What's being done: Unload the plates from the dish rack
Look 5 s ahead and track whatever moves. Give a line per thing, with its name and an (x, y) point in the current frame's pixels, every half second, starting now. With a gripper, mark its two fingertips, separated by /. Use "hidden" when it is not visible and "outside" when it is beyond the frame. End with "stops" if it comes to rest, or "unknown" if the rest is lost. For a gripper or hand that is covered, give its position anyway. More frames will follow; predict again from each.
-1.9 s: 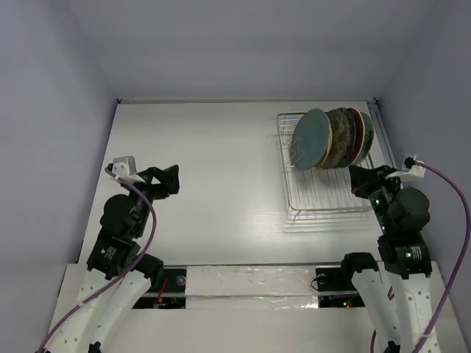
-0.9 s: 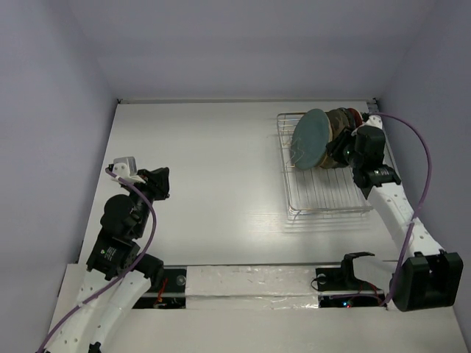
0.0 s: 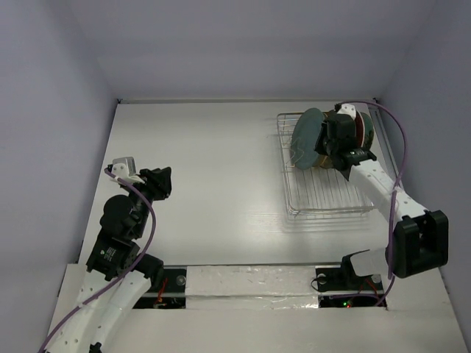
teal plate: (308, 138) (307, 138) (316, 129) (249, 125) (200, 162) stops
beige bird plate: (319, 139) (319, 139) (319, 139) (319, 139) (319, 139) (319, 139) (319, 139) (319, 139) (319, 139) (319, 139) (307, 134)
left gripper: (158, 169)/(170, 168) (156, 169)/(170, 167) (149, 168)/(174, 165) stops
right gripper: (316, 146)/(322, 147) (314, 144)/(318, 146) (322, 136)/(325, 138) (265, 129)/(268, 134) (214, 162)/(218, 165) (215, 165)/(219, 169) (219, 168)/(228, 172) (252, 150)/(259, 158) (309, 140)/(317, 144) (311, 135)/(318, 137) (302, 130)/(307, 132)

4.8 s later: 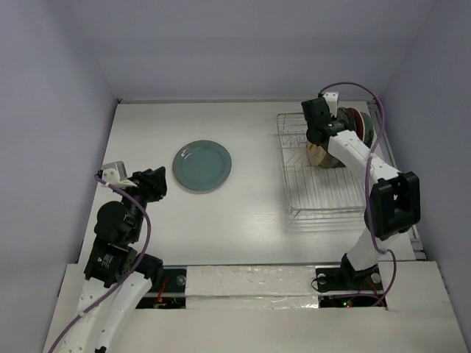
beige bird plate: (319, 139) (284, 123) (242, 120) (199, 155) (200, 161) stops
grey reindeer plate: (331, 138) (331, 138) (331, 138) (331, 138) (331, 138) (331, 138) (331, 138) (331, 138) (330, 138) (330, 136) (332, 121)
right gripper: (310, 133)/(315, 135) (287, 123)/(291, 126) (255, 124)/(259, 128) (213, 158)/(218, 161) (209, 162)/(220, 167) (213, 164)/(228, 169) (260, 159)/(269, 162) (329, 144)/(336, 147) (335, 146)/(342, 148) (333, 144)/(338, 146) (335, 135)/(339, 138)

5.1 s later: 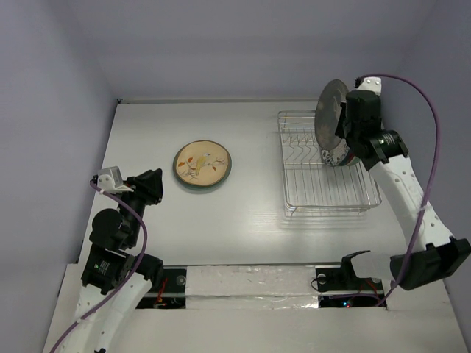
grey reindeer plate: (332, 115) (230, 131) (199, 147) (200, 155) (201, 161) (204, 163) stops
right gripper: (336, 132)/(339, 135) (246, 139)/(250, 144) (214, 155)/(219, 160) (215, 164)/(220, 168) (213, 168)/(221, 173) (211, 171)/(224, 176) (213, 177)/(230, 182) (301, 148)/(310, 153) (349, 132)/(355, 135) (342, 135)/(349, 138) (338, 130)/(343, 132)

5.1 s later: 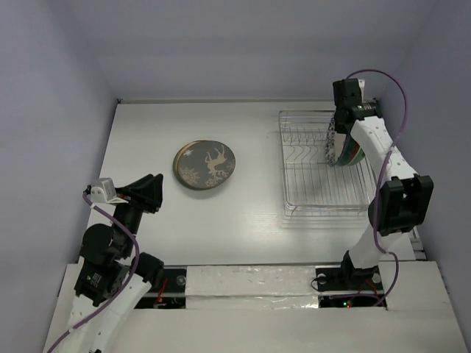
white plate with blue floral rim: (338, 135) (339, 111) (246, 132) (214, 151) (201, 158) (203, 159) (206, 161) stops
right gripper: (337, 129)/(341, 131) (344, 113)/(347, 116) (264, 134)/(268, 137) (231, 151)/(236, 155) (219, 159)/(224, 163) (218, 160)/(224, 164) (221, 163)/(231, 167) (236, 164)/(245, 166) (302, 139)/(308, 143) (335, 139)/(342, 142) (350, 139)/(355, 141)

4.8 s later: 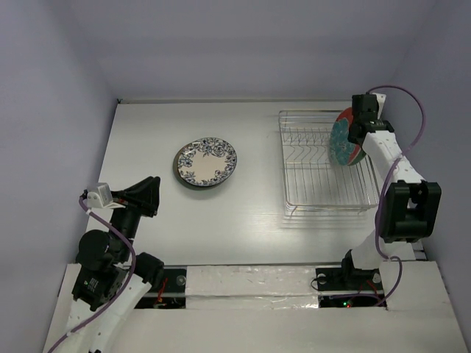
red plate with teal flower: (347, 136) (352, 133) (317, 115) (262, 126) (213, 155) (207, 159) stops
right gripper: (348, 139)/(354, 141) (352, 138)/(356, 140) (326, 125)/(330, 130) (276, 136)/(280, 141) (226, 160)/(233, 165) (225, 165)/(237, 171) (282, 155)/(291, 160) (346, 140)/(353, 145) (361, 138)/(368, 141) (361, 135)/(366, 137) (355, 131)/(359, 133)

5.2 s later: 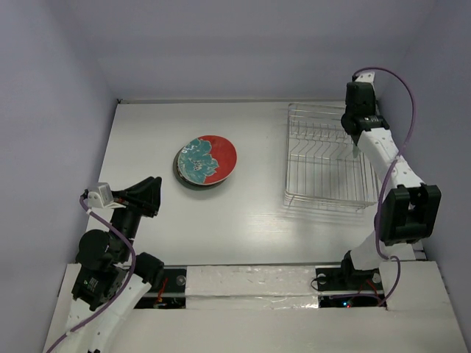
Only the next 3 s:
light green flower plate: (358, 128) (355, 91) (236, 141) (207, 157) stops
left gripper: (152, 177)/(160, 177) (152, 176)/(161, 177) (154, 175)/(165, 175) (156, 174)/(168, 174) (154, 174)/(170, 174) (151, 174)/(176, 174) (147, 170)/(177, 169)
right gripper: (351, 129)/(355, 131) (355, 101)/(358, 104) (251, 137)/(255, 143) (224, 150)/(229, 155) (219, 153)/(233, 159) (259, 153)/(265, 156) (355, 146)/(358, 145)

